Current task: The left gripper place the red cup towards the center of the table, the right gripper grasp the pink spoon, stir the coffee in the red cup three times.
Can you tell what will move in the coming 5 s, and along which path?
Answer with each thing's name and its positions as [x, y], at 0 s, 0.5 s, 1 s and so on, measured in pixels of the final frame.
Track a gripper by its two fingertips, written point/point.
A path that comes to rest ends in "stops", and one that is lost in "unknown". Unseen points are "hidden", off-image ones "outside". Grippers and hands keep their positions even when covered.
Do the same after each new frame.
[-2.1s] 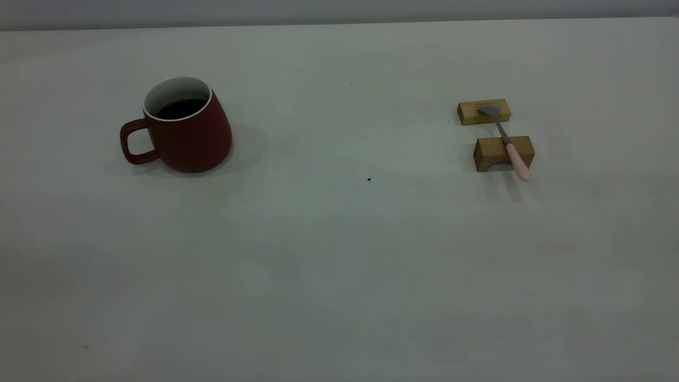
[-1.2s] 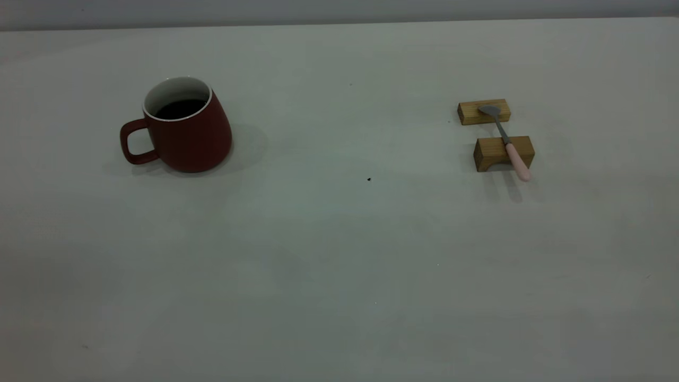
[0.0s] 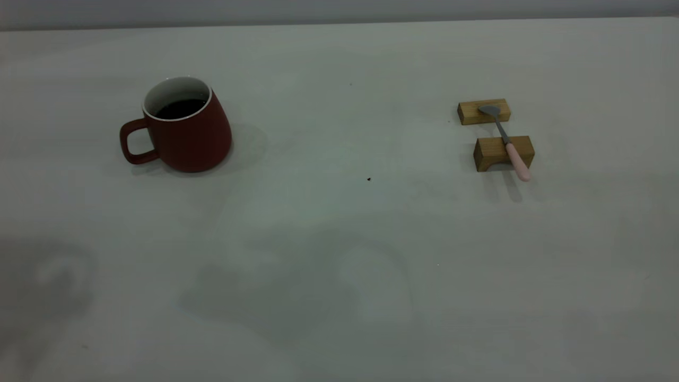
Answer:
red cup of coffee: [180, 125] [180, 125] [180, 125] [182, 125] [205, 126] [277, 126] [344, 123] stops
robot's left gripper: outside outside/[4, 50] [77, 70]/[90, 88] [132, 92]/[117, 120] [175, 107]/[158, 135] [253, 108]/[242, 137] [311, 103]/[306, 133] outside/[182, 12] outside outside outside

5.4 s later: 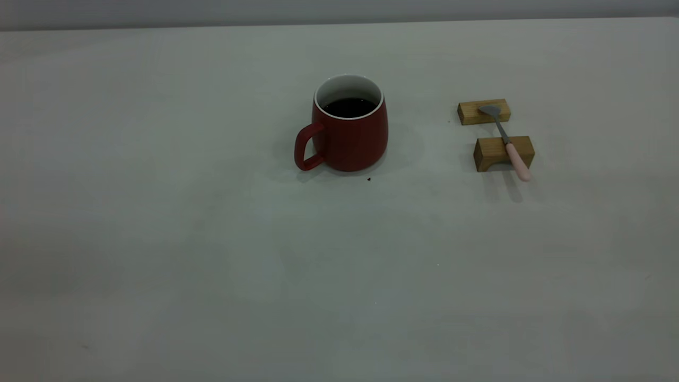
pink-handled spoon: [507, 143] [507, 143] [507, 143] [507, 143] [507, 143] [507, 143] [507, 143] [507, 143] [414, 39] [395, 55] [377, 70]
robot's right gripper: outside outside outside [631, 50]/outside [516, 98]/[557, 103] [505, 137]/[544, 140] [496, 170]/[533, 172] [508, 182]/[516, 182] [399, 61]/[406, 71] outside outside/[277, 2]

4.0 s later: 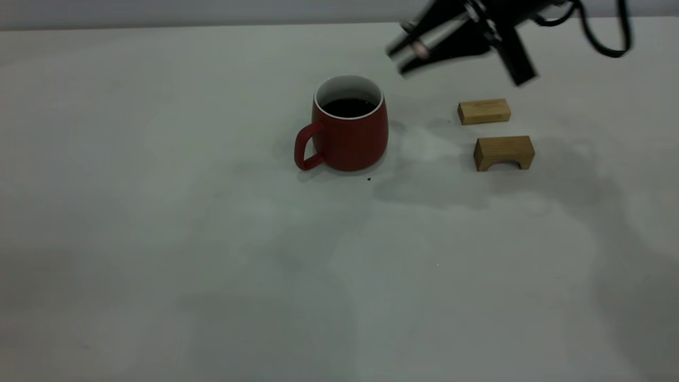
pink-handled spoon: [414, 39] [395, 55] [377, 70] [358, 85] [352, 86] [327, 91] [354, 86] [338, 72] [335, 81] [332, 90] [330, 99]
robot's right gripper: [399, 61]/[406, 71] outside outside/[277, 2] [330, 56]/[329, 64] [297, 39]/[296, 48] [292, 62]/[291, 70] [328, 56]/[327, 64] [304, 40]/[302, 49] [319, 60]/[317, 69] [308, 42]/[315, 81] [398, 27]/[434, 48]

